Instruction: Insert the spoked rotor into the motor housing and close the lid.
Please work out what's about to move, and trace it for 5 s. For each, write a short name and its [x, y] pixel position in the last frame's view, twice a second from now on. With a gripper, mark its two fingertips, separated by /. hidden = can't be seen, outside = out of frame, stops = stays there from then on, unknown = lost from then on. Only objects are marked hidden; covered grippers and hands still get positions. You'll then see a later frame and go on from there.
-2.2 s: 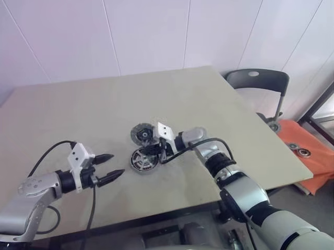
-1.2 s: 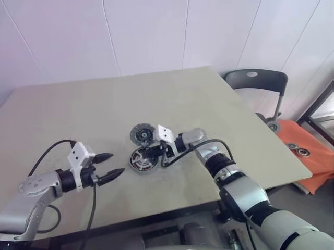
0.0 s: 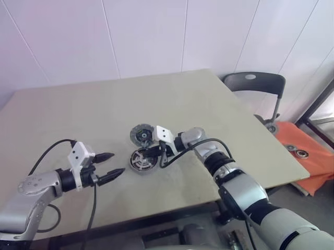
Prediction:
spoked metal rotor: [143, 159] [144, 159] [145, 159] [144, 159] [144, 159] [144, 159] [144, 159] [144, 159] [146, 158] [152, 156] [158, 153]
round motor housing: [143, 161] [144, 161] [145, 161] [144, 161] [144, 161] [144, 161] [144, 161] [144, 161] [145, 161] [152, 159] [158, 157]
round gray motor lid: [144, 135] [145, 135] [145, 135] [144, 135] [144, 135] [144, 135] [144, 135] [144, 135] [153, 137] [161, 136] [169, 134]
left gripper: [115, 154]/[126, 169] [116, 155]/[127, 170] [118, 156]/[129, 172] [122, 157]/[132, 174] [122, 157]/[132, 173] [122, 157]/[132, 173] [122, 157]/[133, 172] [121, 157]/[133, 172] [121, 157]/[133, 172] [123, 156]/[134, 170] [125, 154]/[136, 168]
right gripper: [144, 152]/[143, 155] [151, 152]/[151, 154] [159, 151]/[160, 152] [164, 163]/[169, 165] [151, 159]/[164, 165] [150, 160]/[164, 165] [150, 160]/[164, 165] [152, 161]/[163, 165] [156, 162]/[160, 164] [159, 158]/[163, 161] [161, 155]/[166, 158]

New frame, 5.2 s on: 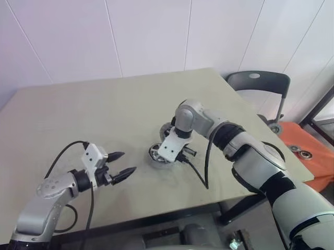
spoked metal rotor: [161, 153] [156, 155] [151, 157] [154, 156] [157, 156] [158, 155] [157, 155] [157, 155] stops
round motor housing: [161, 156] [157, 158] [152, 159] [154, 158] [157, 158] [158, 157] [157, 157] [157, 157] [157, 157] stops
right gripper: [162, 153]/[167, 156] [159, 155]/[164, 160] [155, 155]/[161, 161] [154, 153]/[161, 162] [154, 150]/[163, 161] [153, 148]/[165, 159] [153, 147]/[166, 159] [153, 147]/[166, 159] [152, 147]/[166, 158] [154, 148]/[168, 158] [155, 145]/[169, 156]

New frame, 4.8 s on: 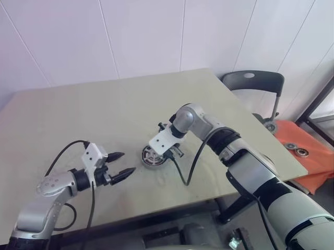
right gripper: [154, 148]/[168, 159] [156, 140]/[170, 151] [150, 146]/[165, 156] [146, 153]/[162, 163] [147, 150]/[161, 160] [146, 149]/[160, 159] [145, 149]/[160, 160] [144, 142]/[159, 154] [149, 145]/[164, 155] [154, 147]/[170, 156] [160, 155]/[169, 162]

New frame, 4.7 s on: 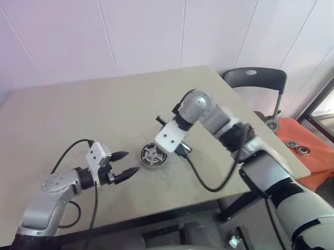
left gripper: [129, 153]/[140, 167] [132, 153]/[142, 167] [119, 149]/[129, 164] [110, 145]/[119, 162] [111, 145]/[120, 161] [112, 146]/[122, 162] [112, 145]/[123, 160] [113, 144]/[123, 159] [116, 145]/[126, 160] [122, 146]/[132, 161] [124, 147]/[134, 162]
right gripper: [156, 148]/[172, 157] [152, 153]/[165, 162] [146, 148]/[161, 159] [150, 147]/[164, 158] [153, 147]/[167, 158] [152, 148]/[165, 159] [143, 144]/[158, 156] [150, 145]/[165, 156] [168, 154]/[177, 163] [165, 152]/[174, 161] [166, 151]/[175, 161]

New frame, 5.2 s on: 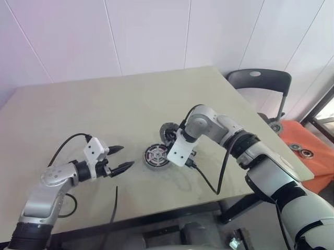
round gray motor lid: [172, 135] [166, 137] [170, 140] [175, 143] stops
left gripper: [124, 147]/[135, 161] [125, 146]/[136, 161] [128, 145]/[138, 160] [131, 144]/[141, 158] [131, 145]/[142, 159] [131, 146]/[142, 160] [132, 145]/[142, 159] [131, 141]/[142, 155] [127, 140]/[137, 155] [123, 140]/[133, 155] [123, 141]/[134, 156]
right gripper: [166, 151]/[176, 161] [162, 153]/[174, 164] [158, 151]/[168, 163] [153, 148]/[161, 162] [151, 148]/[159, 161] [148, 148]/[158, 160] [142, 140]/[151, 149] [177, 111]/[179, 123] [199, 133]/[197, 141] [194, 148]/[193, 149] [186, 142]/[186, 143]

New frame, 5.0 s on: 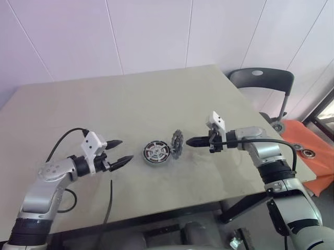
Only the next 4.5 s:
round gray motor lid: [177, 144] [177, 144] [176, 144] [175, 144] [166, 144] [161, 146] [159, 148] [157, 150] stops
right gripper: [186, 142]/[186, 143] [187, 143]/[187, 145] [184, 145]/[184, 147] [181, 142]/[182, 144] [169, 145]/[169, 147] [154, 146]/[155, 147] [150, 148]/[151, 149] [147, 150]/[147, 151] [147, 143]/[148, 145] [157, 133]/[158, 135]

